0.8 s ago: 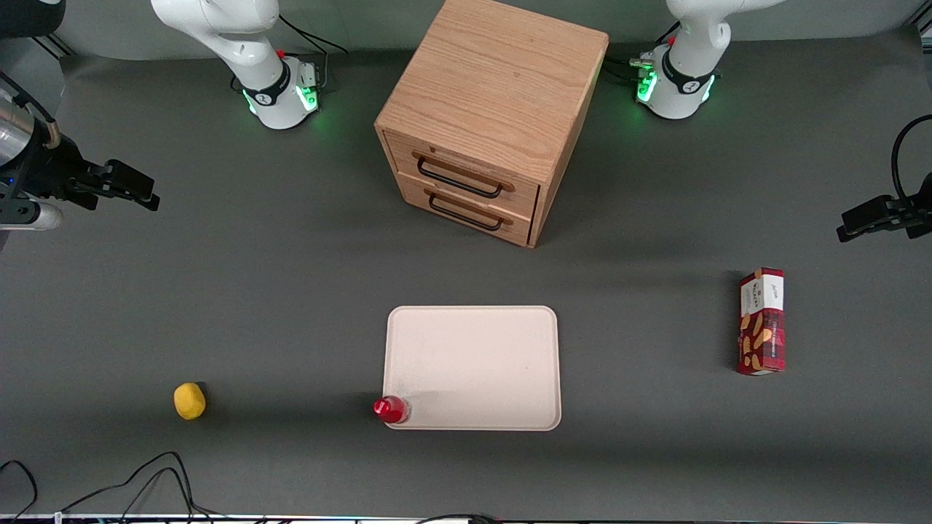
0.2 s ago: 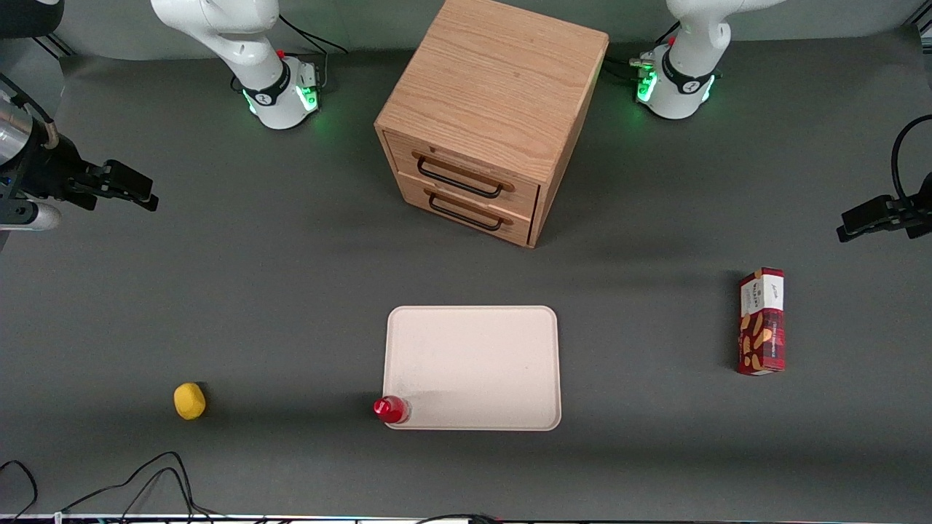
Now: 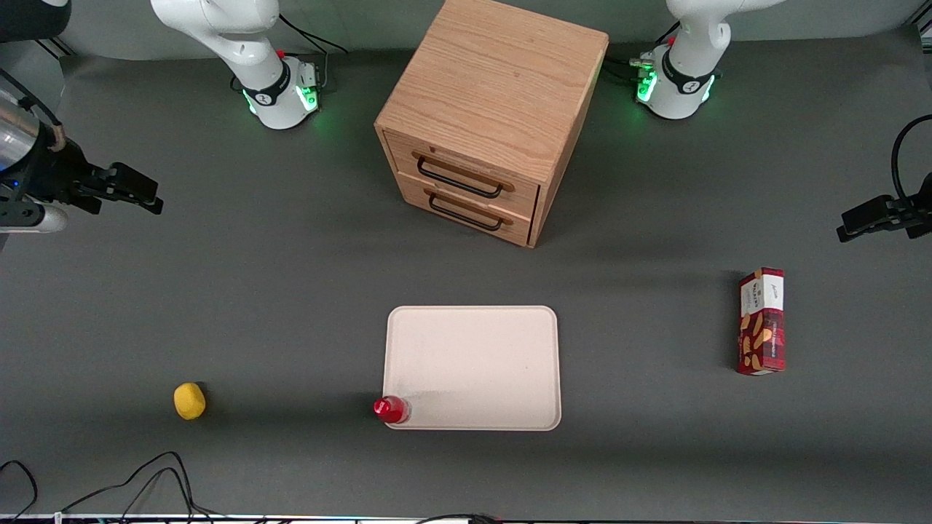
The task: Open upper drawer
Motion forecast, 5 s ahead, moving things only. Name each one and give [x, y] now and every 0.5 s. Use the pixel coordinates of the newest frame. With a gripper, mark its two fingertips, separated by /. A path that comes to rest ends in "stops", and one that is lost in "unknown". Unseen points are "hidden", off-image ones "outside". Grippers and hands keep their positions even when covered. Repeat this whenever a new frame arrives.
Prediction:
wooden upper drawer with black handle: [485, 134] [485, 134] [485, 134] [485, 134] [485, 134] [485, 134] [484, 136] [480, 145] [476, 154] [468, 168] [457, 190]
gripper: [106, 210]/[162, 210] [238, 213]/[293, 196] [353, 186]/[400, 155] [403, 184]/[433, 141] [424, 196]/[449, 151] [432, 209]/[454, 166] [436, 218]/[457, 177] [439, 224]/[459, 184] [433, 240]/[454, 201] [417, 263]/[440, 224] [400, 290]/[426, 251]

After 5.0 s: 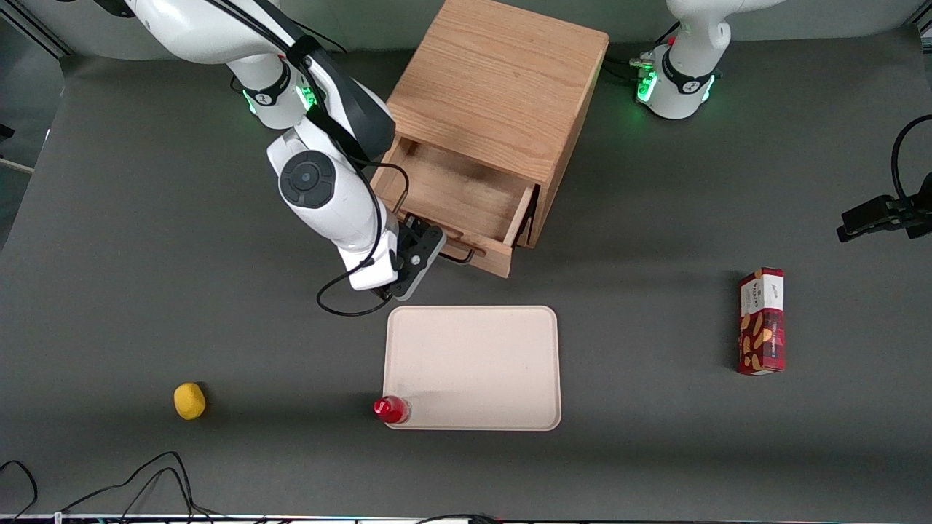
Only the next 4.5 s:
wooden upper drawer with black handle: [457, 189] [450, 204] [443, 217] [443, 219] [441, 221] [439, 225] stops
gripper: [400, 289]/[426, 250] [388, 305]/[416, 267] [379, 319]/[409, 282] [378, 322]/[408, 284] [378, 323]/[408, 285] [378, 323]/[409, 285] [375, 325]/[409, 288] [314, 329]/[356, 289] [177, 294]/[228, 267] [96, 229]/[154, 222]

